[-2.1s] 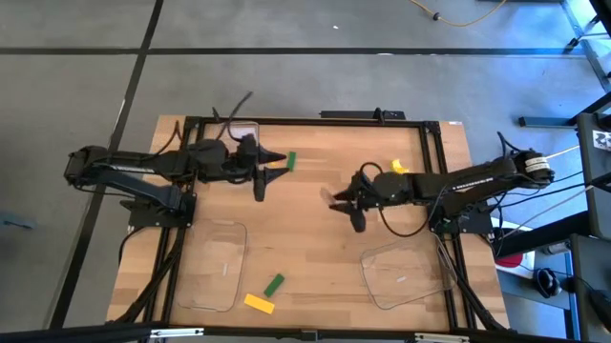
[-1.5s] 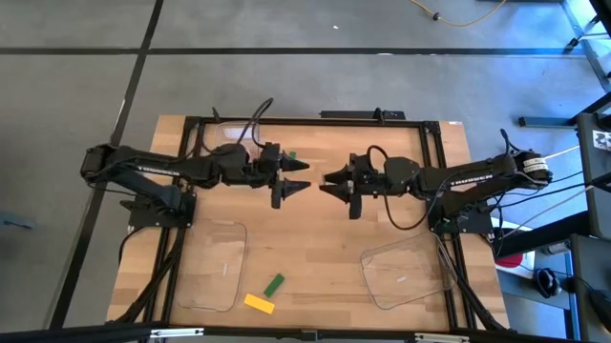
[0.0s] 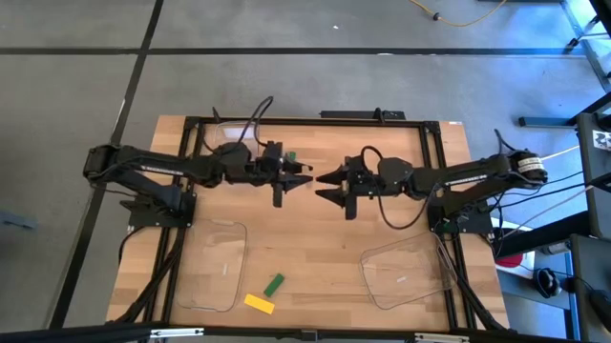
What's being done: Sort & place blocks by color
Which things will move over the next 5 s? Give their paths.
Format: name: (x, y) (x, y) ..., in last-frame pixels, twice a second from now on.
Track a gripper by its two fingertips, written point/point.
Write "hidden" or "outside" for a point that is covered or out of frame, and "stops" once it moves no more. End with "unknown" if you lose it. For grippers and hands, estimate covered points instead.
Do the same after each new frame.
plain wooden block: (315, 174) (281, 166) (266, 166) (254, 151) (244, 137) hidden hidden hidden (241, 153) (241, 153) hidden
robot's left gripper: (311, 170)/(312, 177) (277, 160)/(278, 167) (267, 162)/(267, 169) (264, 144)/(267, 150) (238, 156)/(242, 161) (245, 171)/(248, 176) (246, 174)/(248, 179) (246, 170)/(250, 178) (251, 141)/(256, 149) (267, 144)/(268, 154) (268, 155)/(267, 165)
robot's right gripper: (316, 192)/(317, 179) (350, 187)/(353, 173) (361, 183)/(360, 168) (361, 183)/(359, 168) (359, 184)/(358, 169) (354, 187)/(353, 172) stops

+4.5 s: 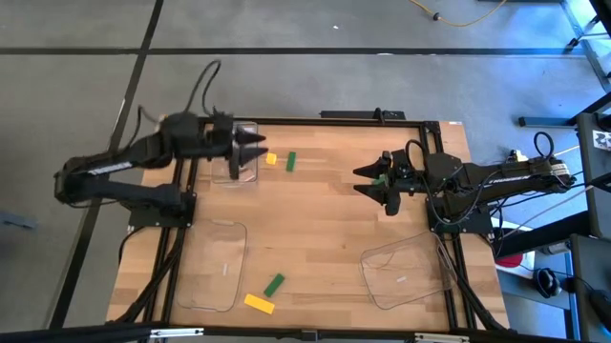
robot's left gripper: (266, 141)/(268, 150) (268, 155)/(267, 165) stops
robot's right gripper: (354, 187)/(353, 172) (354, 187)/(353, 172) (354, 186)/(353, 172) (354, 184)/(354, 169) (369, 173)/(384, 173) (370, 175)/(385, 179) (373, 181)/(388, 185) (374, 187)/(389, 186) (373, 183)/(388, 188) (378, 182)/(389, 187) (382, 189)/(388, 190)

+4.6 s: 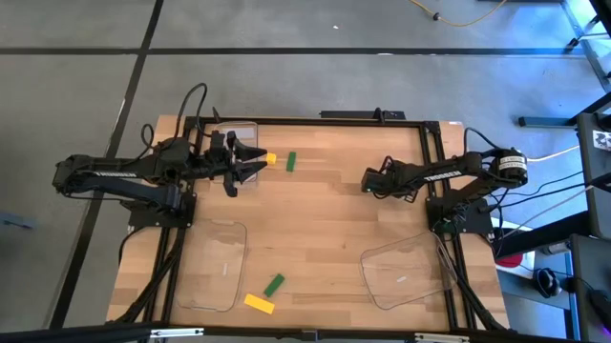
green rectangular block: hidden hidden (351, 163) (351, 164) (351, 166) (350, 167) (350, 168) (349, 170) (369, 221) (389, 267) (402, 275)
robot's right gripper: (381, 183)/(388, 187) (380, 190)/(386, 190) (351, 176)/(354, 173) (350, 171)/(351, 167) (350, 174)/(351, 169) (350, 174)/(351, 170) (350, 175)/(350, 170) (350, 178)/(350, 173) (360, 212)/(359, 207) (400, 280)/(400, 275) (410, 281)/(414, 276)

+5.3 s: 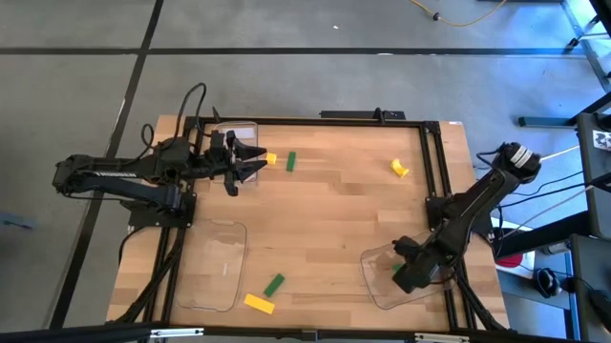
robot's left gripper: (267, 151)/(267, 161) (267, 151)/(267, 161) (267, 151)/(267, 161) (267, 151)/(267, 161) (267, 151)/(267, 161) (267, 151)/(267, 161) (267, 151)/(267, 161) (274, 157)/(275, 167) (271, 235)/(275, 244) (272, 275)/(281, 283) (275, 274)/(283, 282)
robot's right gripper: (406, 277)/(410, 272) (404, 275)/(410, 270) (406, 282)/(411, 276) (376, 266)/(380, 259) (347, 225)/(351, 212) (337, 189)/(339, 171) (337, 182)/(340, 163) (337, 182)/(340, 163) (348, 169)/(354, 150) (360, 165)/(367, 147) (360, 168)/(367, 150)

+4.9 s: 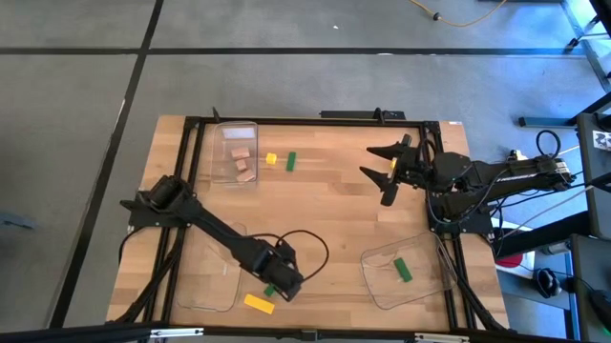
green rectangular block: (274, 285) (274, 285) (273, 285) (271, 285) (269, 284) (268, 284) hidden hidden (307, 179) (320, 184) (327, 188)
robot's left gripper: (275, 274)/(283, 282) (276, 272)/(284, 280) (274, 271)/(281, 280) (275, 275)/(284, 283) (272, 277)/(280, 285) (274, 277)/(277, 281) (291, 238)/(294, 243) (305, 179)/(306, 184) (311, 173)/(310, 178) (324, 178)/(324, 183) (331, 178)/(331, 184)
robot's right gripper: (360, 167)/(367, 149) (360, 169)/(367, 151) (360, 169)/(367, 151) (360, 167)/(367, 149) (360, 163)/(368, 146) (360, 164)/(368, 147) (360, 170)/(367, 153) (357, 188)/(359, 173) (341, 195)/(343, 180) (323, 202)/(324, 187) (322, 204)/(322, 190)

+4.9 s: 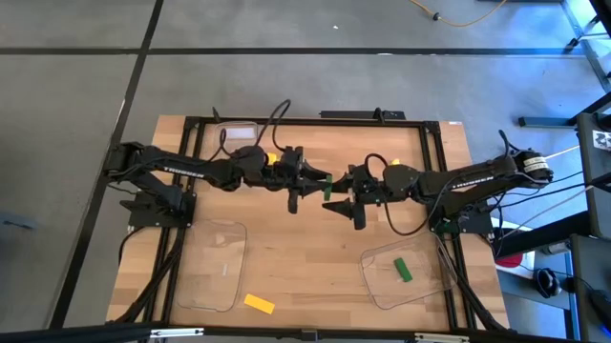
green rectangular block: (327, 188) (327, 188) (350, 180) (356, 193) (369, 229) (394, 277) stops
robot's left gripper: (331, 178)/(331, 184) (331, 176)/(330, 182) (308, 163)/(306, 174) (296, 164)/(296, 176) (295, 157)/(297, 168) (294, 150)/(297, 161) (293, 144)/(296, 155) (293, 144)/(296, 155) (293, 144)/(296, 155) (296, 158)/(296, 168) (296, 160)/(297, 173)
robot's right gripper: (322, 205)/(322, 190) (322, 199)/(322, 193) (344, 192)/(344, 187) (350, 187)/(351, 181) (374, 255)/(373, 250) (397, 290)/(400, 287) (393, 284)/(399, 281) (392, 283)/(399, 279) (400, 284)/(410, 274) (364, 208)/(368, 196) (353, 181)/(354, 165)

